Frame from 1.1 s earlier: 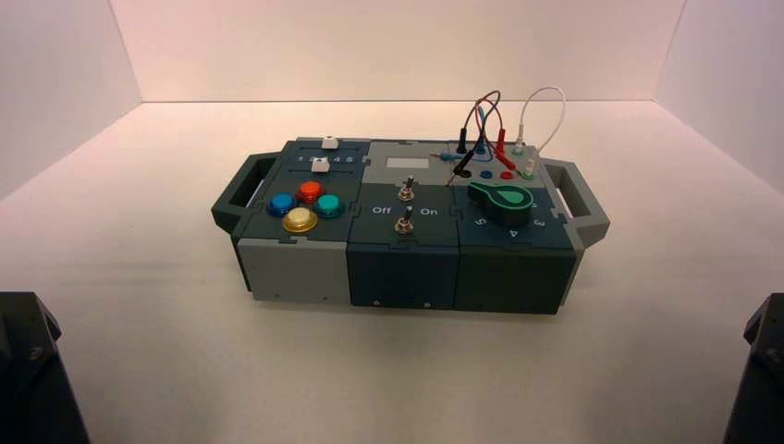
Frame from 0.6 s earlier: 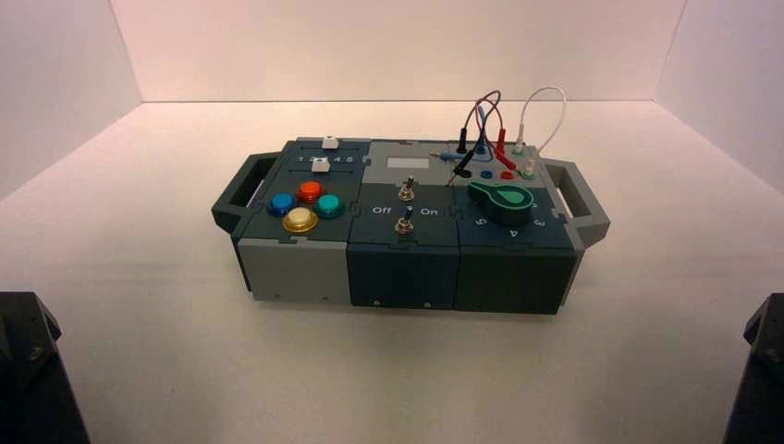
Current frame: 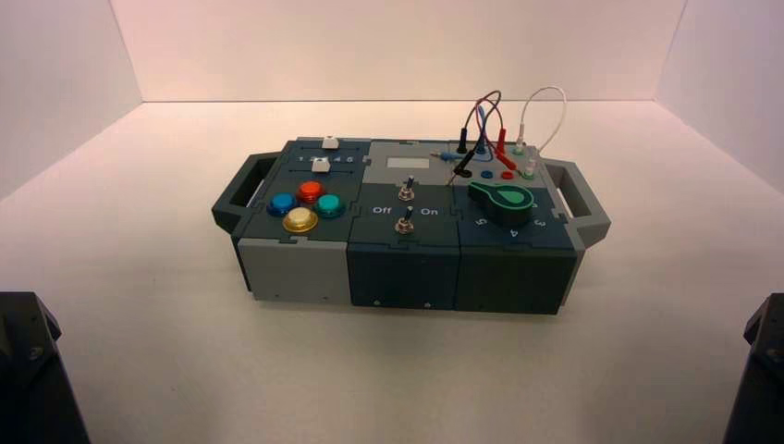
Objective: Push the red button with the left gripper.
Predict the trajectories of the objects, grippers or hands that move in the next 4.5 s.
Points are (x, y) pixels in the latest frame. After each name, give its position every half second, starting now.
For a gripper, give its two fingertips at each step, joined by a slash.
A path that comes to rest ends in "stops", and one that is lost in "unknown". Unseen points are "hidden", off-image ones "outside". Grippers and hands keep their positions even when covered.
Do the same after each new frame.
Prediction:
robot's left gripper: outside outside outside (204, 20)/(204, 20) (250, 81)/(250, 81) (289, 119)/(289, 119) (305, 156)/(305, 156) (312, 158)/(312, 158) (323, 185)/(323, 185) (323, 144)/(323, 144)
robot's right gripper: outside outside outside (521, 51)/(522, 50) (504, 73)/(505, 73) (501, 82)/(502, 82) (501, 82)/(501, 82) (501, 82)/(502, 82) (502, 76)/(502, 76) (502, 63)/(503, 62)

